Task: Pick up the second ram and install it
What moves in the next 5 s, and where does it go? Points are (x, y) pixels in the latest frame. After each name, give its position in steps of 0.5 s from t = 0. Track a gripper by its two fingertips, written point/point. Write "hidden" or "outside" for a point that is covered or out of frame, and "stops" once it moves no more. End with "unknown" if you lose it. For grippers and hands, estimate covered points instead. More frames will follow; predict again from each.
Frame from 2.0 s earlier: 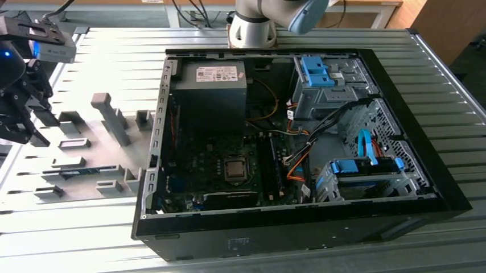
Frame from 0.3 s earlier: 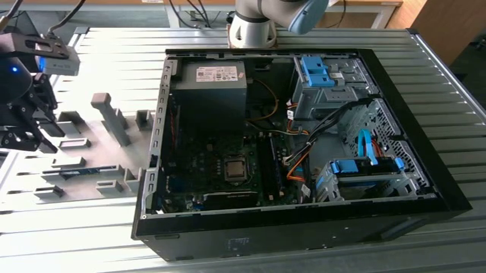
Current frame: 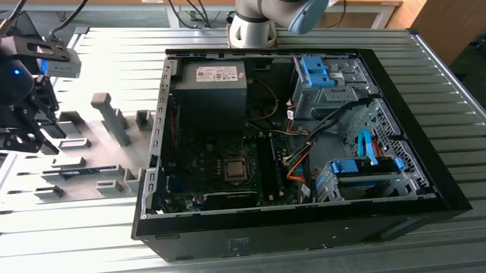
gripper: (58, 140)/(51, 155) (60, 143)/(54, 157) (63, 145)/(57, 160) (64, 146)/(58, 161) (65, 148)/(59, 163) (67, 152)/(62, 166) (69, 154)/(64, 169) (71, 157)/(65, 171) stops

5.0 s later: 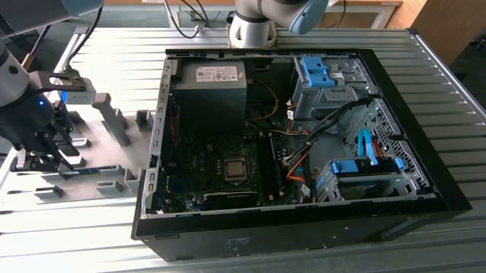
gripper: (72, 158)/(66, 172) (72, 158)/(66, 172) (72, 158)/(66, 172) (73, 160)/(68, 175) (75, 163)/(70, 177) (77, 165)/(72, 179) (77, 165)/(72, 179) (77, 165)/(72, 179) (77, 165)/(73, 179) stops

